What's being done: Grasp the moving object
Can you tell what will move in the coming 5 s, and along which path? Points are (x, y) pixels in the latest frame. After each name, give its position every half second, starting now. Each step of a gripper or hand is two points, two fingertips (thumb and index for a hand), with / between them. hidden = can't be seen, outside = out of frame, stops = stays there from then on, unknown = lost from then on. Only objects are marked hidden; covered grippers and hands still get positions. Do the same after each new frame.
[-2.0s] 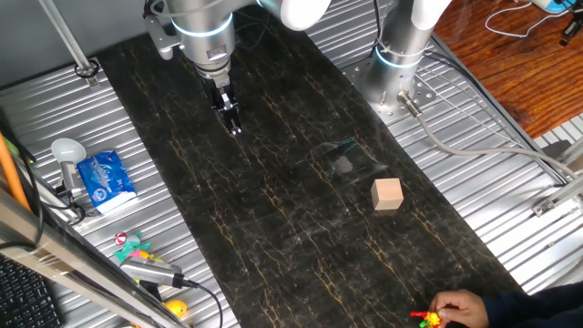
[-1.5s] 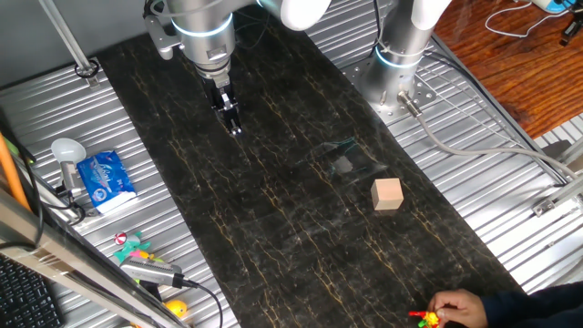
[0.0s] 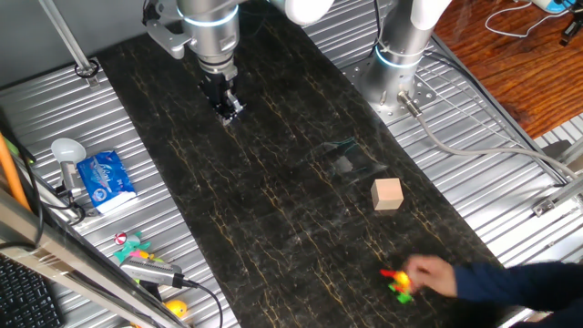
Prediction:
colorful wind-up toy figure: (400, 285) (361, 245) (326, 207) (302, 183) (286, 176) stops
human hand: (410, 277)/(404, 270) (372, 241)/(368, 231) (336, 204)/(334, 194) (311, 180)/(310, 171) (297, 174)/(294, 166) (374, 268)/(354, 240) (430, 320)/(417, 309) outside outside outside outside
gripper: (225, 122)/(224, 121) (224, 122)/(224, 122) (224, 122)/(224, 122) (225, 122)/(225, 122) (225, 122)/(225, 122) (224, 125)/(224, 125) (226, 129)/(221, 125) (217, 126)/(217, 126) (225, 130)/(218, 127) (252, 143)/(238, 134) (256, 146)/(235, 132)

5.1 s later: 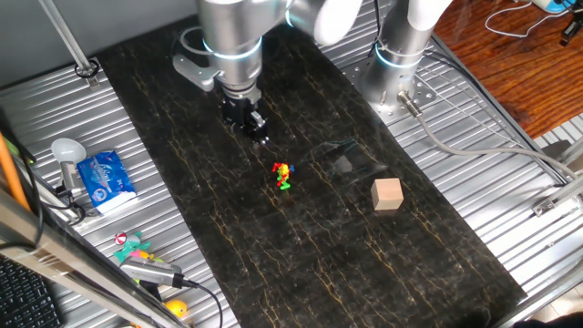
human hand: outside outside (465, 259)/(452, 251) outside outside outside outside (477, 323)/(462, 312) outside outside outside
gripper: (256, 145)/(236, 132) (258, 145)/(236, 136) (293, 161)/(265, 150) (298, 171)/(273, 156) (299, 178)/(273, 163) (293, 179)/(272, 166) (288, 178)/(275, 169) (284, 173)/(272, 165) (281, 168)/(268, 160) (278, 170)/(266, 161) (278, 175)/(266, 164)

